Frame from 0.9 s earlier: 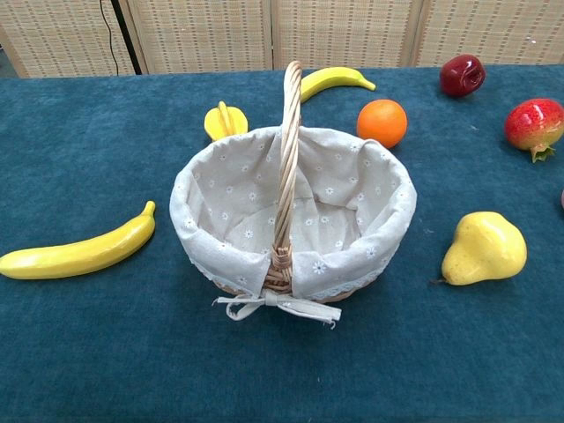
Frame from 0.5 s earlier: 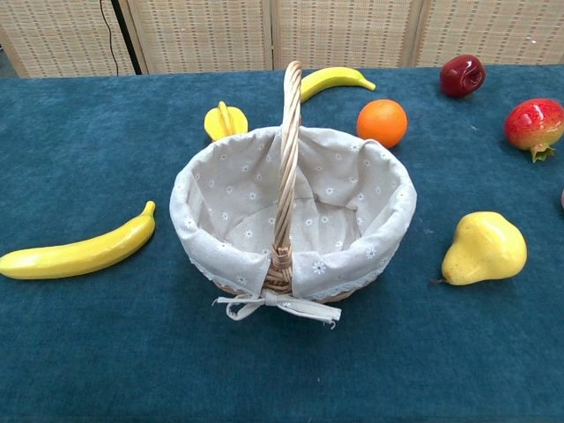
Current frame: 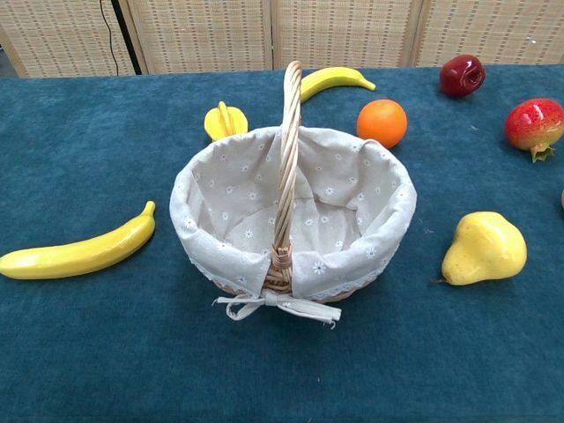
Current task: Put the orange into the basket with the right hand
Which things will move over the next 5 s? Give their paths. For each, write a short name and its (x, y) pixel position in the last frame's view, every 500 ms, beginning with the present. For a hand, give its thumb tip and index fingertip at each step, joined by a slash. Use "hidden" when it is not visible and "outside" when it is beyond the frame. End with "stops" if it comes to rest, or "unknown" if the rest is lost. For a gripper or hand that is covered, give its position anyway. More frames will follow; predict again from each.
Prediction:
orange: (382, 124) (382, 124) (382, 124) (382, 124) (382, 124) (384, 129) (397, 134) (409, 96) (434, 67) (461, 85) (456, 106)
right robot hand: outside (550, 155)/(500, 33) (463, 161)/(406, 66) (416, 147)/(368, 67) (392, 150)/(356, 73) (391, 169)/(357, 110) (388, 155)/(372, 121) (392, 122)/(380, 80) (415, 94)/(400, 48) (435, 107)/(423, 62) (427, 122)/(417, 79)

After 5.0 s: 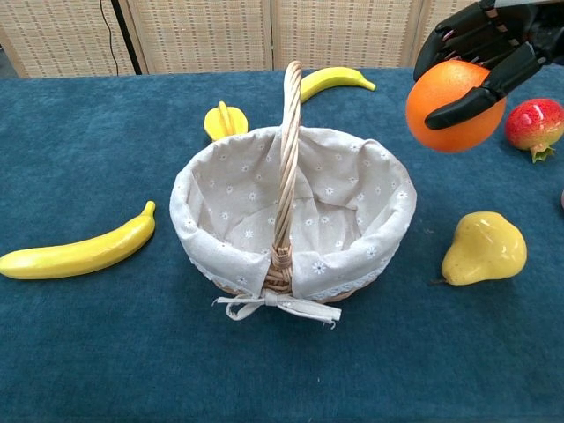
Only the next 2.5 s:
orange: (456, 106) (418, 117) (344, 138) (304, 194) (265, 224) (240, 236)
cloth-lined wicker basket: (293, 208) (293, 208) (288, 210) (277, 221) (279, 221) (283, 219)
right robot hand: (427, 122)/(417, 79) (388, 135)/(377, 85) (307, 157)/(301, 101) (275, 183)/(261, 121) (356, 181)/(326, 114) (420, 174)/(379, 106)

